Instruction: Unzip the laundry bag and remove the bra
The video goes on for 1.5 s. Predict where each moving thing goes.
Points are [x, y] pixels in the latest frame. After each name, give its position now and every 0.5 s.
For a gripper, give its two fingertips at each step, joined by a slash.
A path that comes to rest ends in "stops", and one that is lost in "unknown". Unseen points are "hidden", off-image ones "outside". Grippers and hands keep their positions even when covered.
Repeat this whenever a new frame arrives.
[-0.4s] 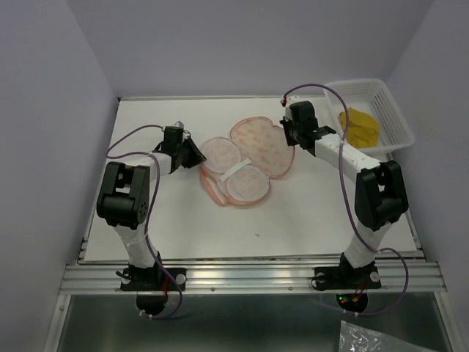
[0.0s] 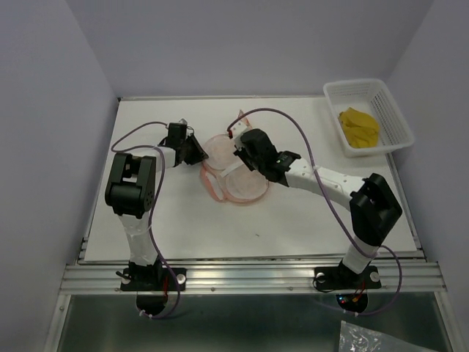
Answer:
robot's left gripper: [205, 158]/[208, 156] [207, 151]/[211, 149] [198, 150]/[210, 142] [160, 134]/[178, 120]
robot's right gripper: [250, 153]/[250, 153] [222, 168]/[222, 168] [213, 177]/[222, 168] [236, 153]/[257, 144]

